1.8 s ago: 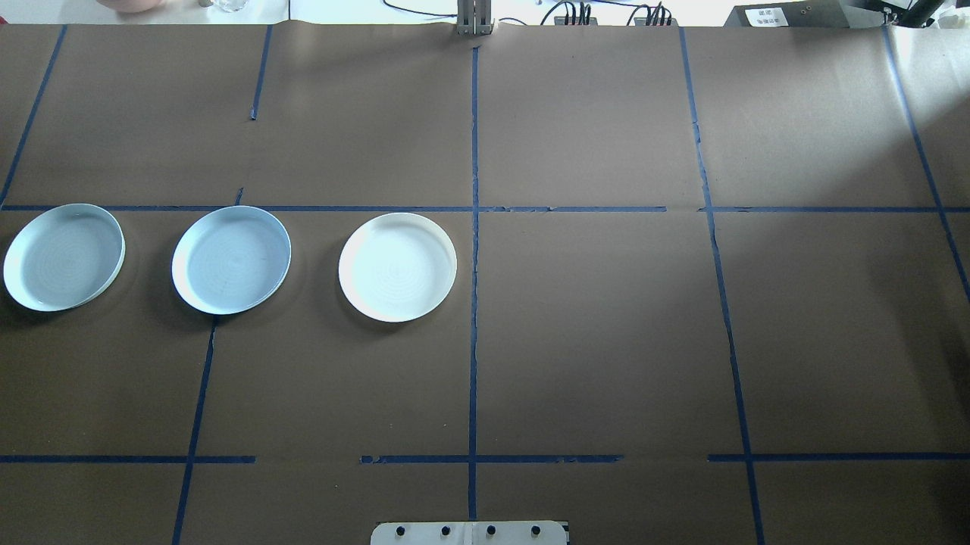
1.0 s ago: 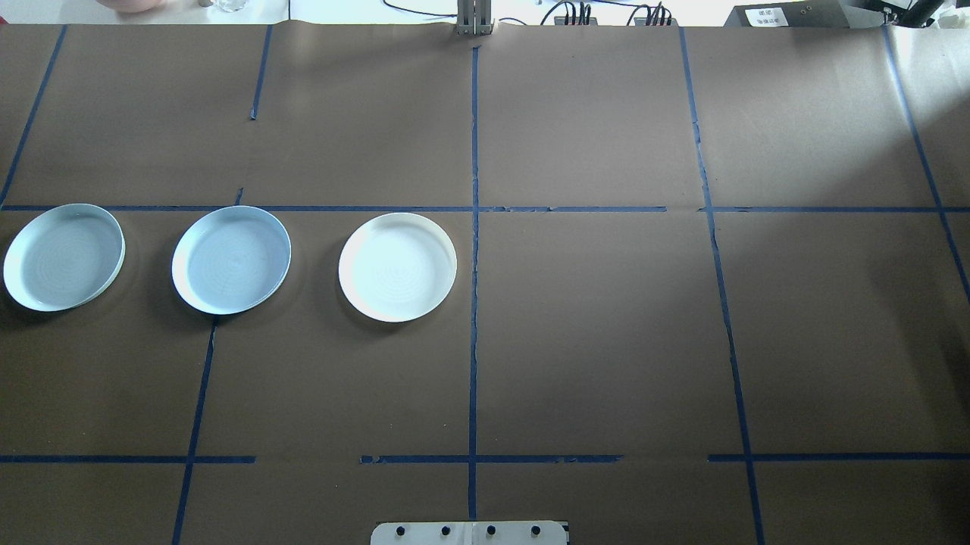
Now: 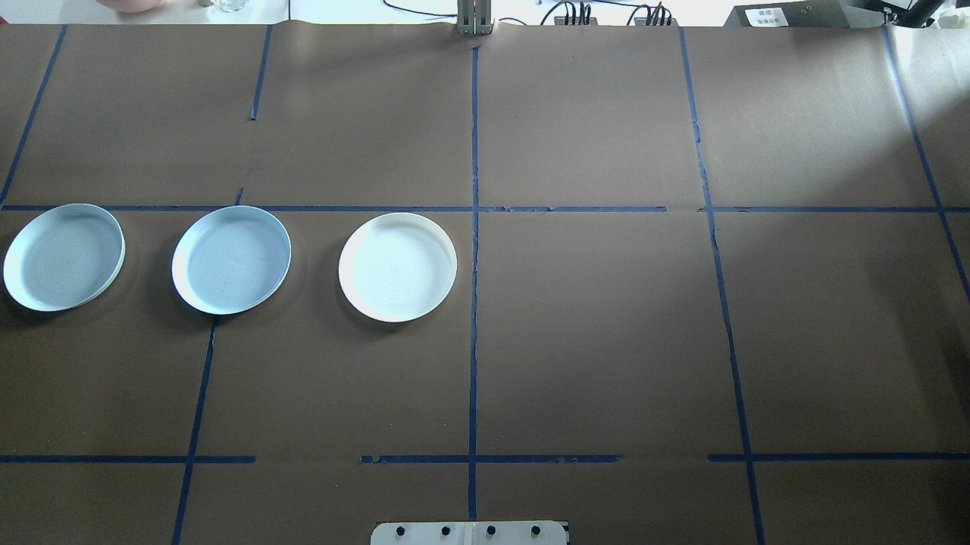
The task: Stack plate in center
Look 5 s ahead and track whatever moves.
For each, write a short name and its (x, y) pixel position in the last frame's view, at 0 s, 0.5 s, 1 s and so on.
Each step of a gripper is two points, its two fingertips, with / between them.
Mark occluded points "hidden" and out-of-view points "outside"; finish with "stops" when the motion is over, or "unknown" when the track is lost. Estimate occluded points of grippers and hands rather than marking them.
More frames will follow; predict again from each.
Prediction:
gripper: outside outside outside outside outside outside outside (6, 220)/(0, 226) (22, 231)/(2, 237) (38, 246)/(6, 251) (37, 252)/(16, 256)

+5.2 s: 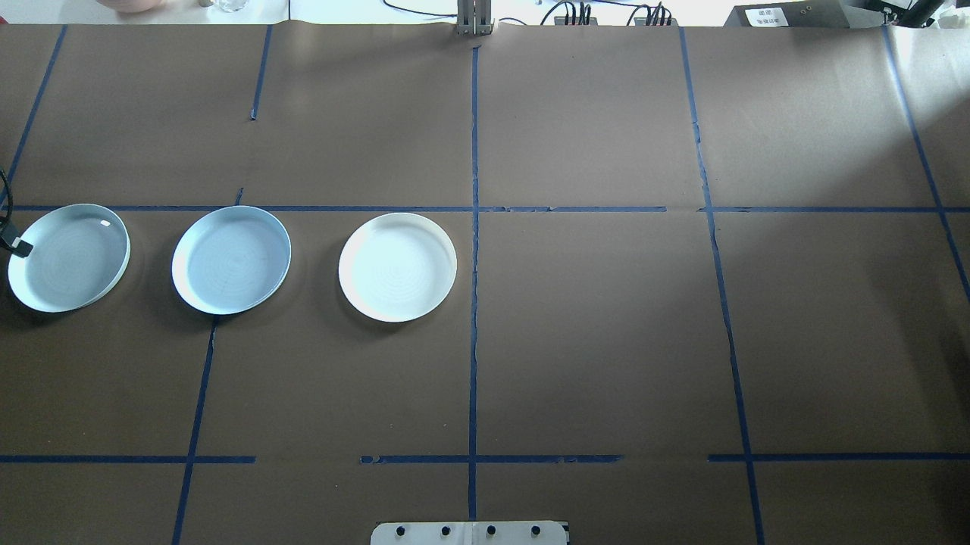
pale blue-green plate: (70, 257) (64, 236) (76, 222) (129, 219) (184, 225) (216, 240) (223, 242) (228, 251) (232, 259) stops
gripper: (30, 251)/(24, 254) (17, 229)/(11, 232) (29, 214)/(23, 218) (83, 210)/(77, 215) (139, 218)/(132, 222) (169, 235)/(163, 238) (175, 237)/(169, 241) (182, 244)/(172, 247) (190, 245)/(161, 248) (208, 231)/(164, 233) (273, 220)/(225, 224)

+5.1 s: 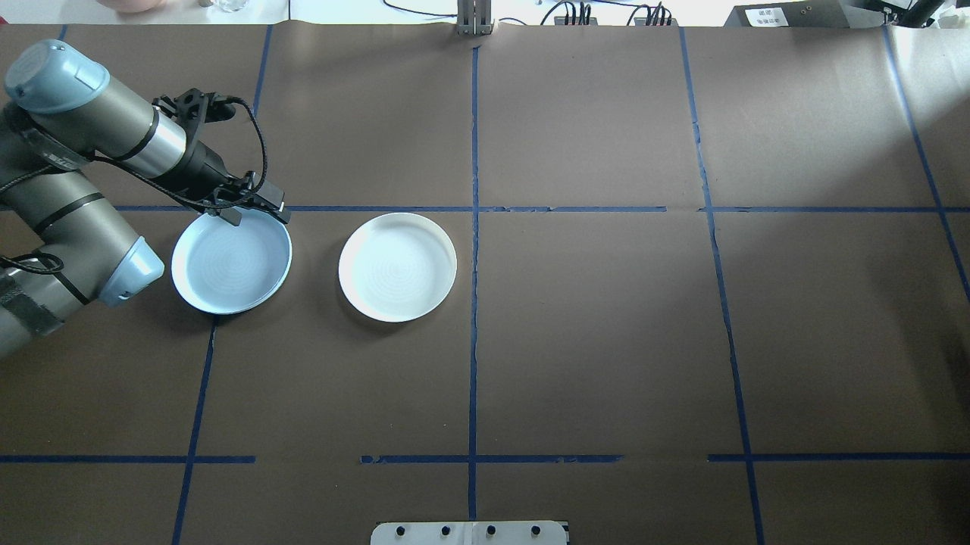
white plate: (397, 266) (397, 266) (397, 266) (399, 266) (406, 261) (375, 241) (292, 237) (230, 256) (214, 251) (216, 237) (220, 235)
gripper: (288, 218)/(239, 223) (341, 230)/(290, 236) (366, 249)/(318, 254) (363, 260)/(335, 263) (358, 261)/(351, 263) (320, 242)/(314, 245) (237, 236)/(231, 240) (177, 251)/(171, 255) (159, 246)/(152, 250) (161, 233)/(155, 237) (165, 231)/(159, 235)

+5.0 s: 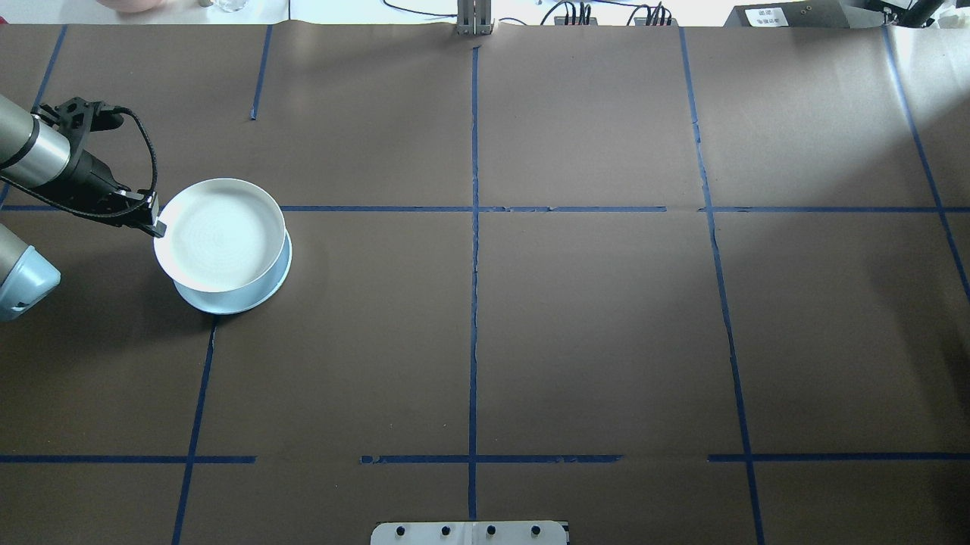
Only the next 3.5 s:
white plate: (220, 235) (226, 248) (230, 257) stops
gripper: (165, 232)/(159, 235) (173, 230)/(151, 235) (140, 214)/(97, 214) (103, 198)/(53, 195) outside outside outside outside

